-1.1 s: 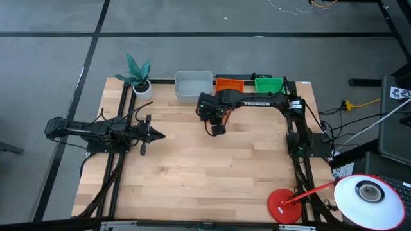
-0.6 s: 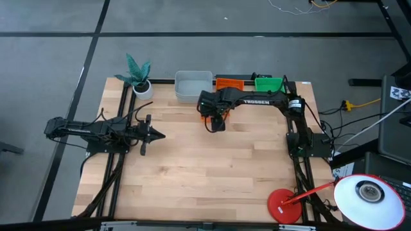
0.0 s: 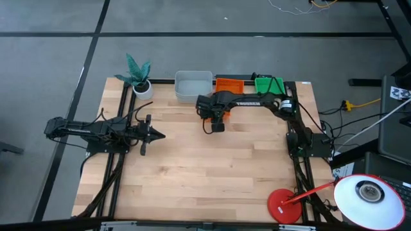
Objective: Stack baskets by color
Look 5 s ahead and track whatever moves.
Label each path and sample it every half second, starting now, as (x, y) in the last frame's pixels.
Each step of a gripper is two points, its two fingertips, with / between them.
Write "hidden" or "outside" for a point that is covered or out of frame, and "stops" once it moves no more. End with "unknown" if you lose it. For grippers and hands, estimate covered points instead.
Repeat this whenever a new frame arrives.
orange basket: (217, 109) (232, 91) (236, 79) (234, 82) (232, 87) (231, 89) (232, 91) (232, 92) (232, 93) (232, 94) (234, 91)
robot's right gripper: (215, 120)/(214, 115) (238, 110)/(238, 110) (231, 81)/(231, 81) (232, 88)/(232, 88) (231, 90)/(231, 89) (230, 95)/(230, 94) (229, 97)/(229, 97) (233, 99)/(233, 98) (233, 101)/(234, 97) (226, 111)/(226, 108) (227, 105)/(227, 102)

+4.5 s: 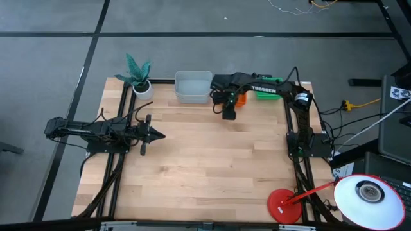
robot's right gripper: (226, 111)/(226, 108) (227, 105)/(227, 102) (228, 103)/(229, 99) (232, 118)/(233, 114) (240, 143)/(241, 140) (247, 140)/(247, 136) (252, 135)/(252, 131) (257, 135)/(256, 131) stops

